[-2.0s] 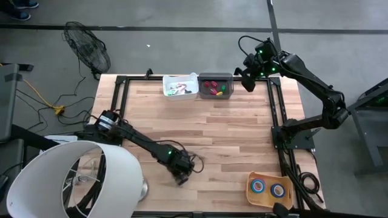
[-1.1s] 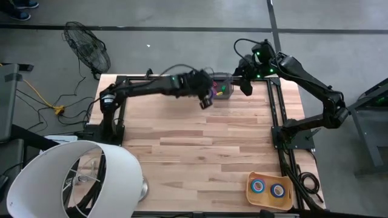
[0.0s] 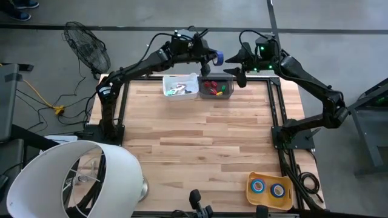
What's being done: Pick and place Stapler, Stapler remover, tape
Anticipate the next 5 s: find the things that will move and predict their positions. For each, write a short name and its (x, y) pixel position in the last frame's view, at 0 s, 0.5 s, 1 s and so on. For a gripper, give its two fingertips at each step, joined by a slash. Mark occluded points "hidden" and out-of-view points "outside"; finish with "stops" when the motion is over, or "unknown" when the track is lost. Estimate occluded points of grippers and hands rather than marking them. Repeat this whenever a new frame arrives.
purple-blue tape roll: (219, 58) (220, 59) (221, 60) (222, 61) (224, 62) (231, 65) (237, 69) (239, 72) (239, 74) (239, 76) (240, 80)
robot's left gripper: (218, 53)/(218, 54) (220, 52)/(220, 53) (222, 51)/(222, 53) (222, 54)/(222, 56) (219, 54)/(219, 62) (197, 57)/(198, 66) (197, 73)/(197, 81) (196, 86)/(196, 94) (181, 91)/(183, 98) (169, 99)/(172, 107) (159, 106)/(162, 113)
robot's right gripper: (223, 71)/(225, 63) (218, 70)/(219, 61) (216, 70)/(217, 63) (217, 69)/(217, 67) (219, 69)/(220, 67) (226, 70)/(227, 68) (232, 76)/(233, 75) (234, 77)/(234, 76) (234, 80)/(235, 79) (235, 83)/(236, 82) (235, 87)/(236, 86)

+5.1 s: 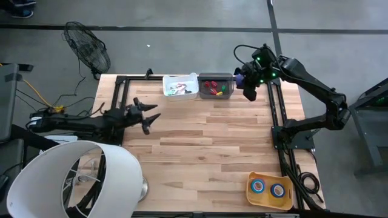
purple-blue tape roll: (240, 81) (252, 99) hidden hidden hidden hidden hidden (267, 194) stops
robot's left gripper: (158, 107)/(161, 114) (158, 113)/(158, 122) (159, 119)/(158, 128) stops
robot's right gripper: (236, 88)/(236, 86) (248, 105)/(249, 104) (260, 128)/(260, 127) (263, 155)/(265, 154) (267, 181)/(268, 180) (264, 194)/(265, 193) (261, 194)/(265, 193) (252, 190)/(262, 187) (236, 140)/(245, 136) (229, 113)/(234, 110) (235, 116)/(236, 114)

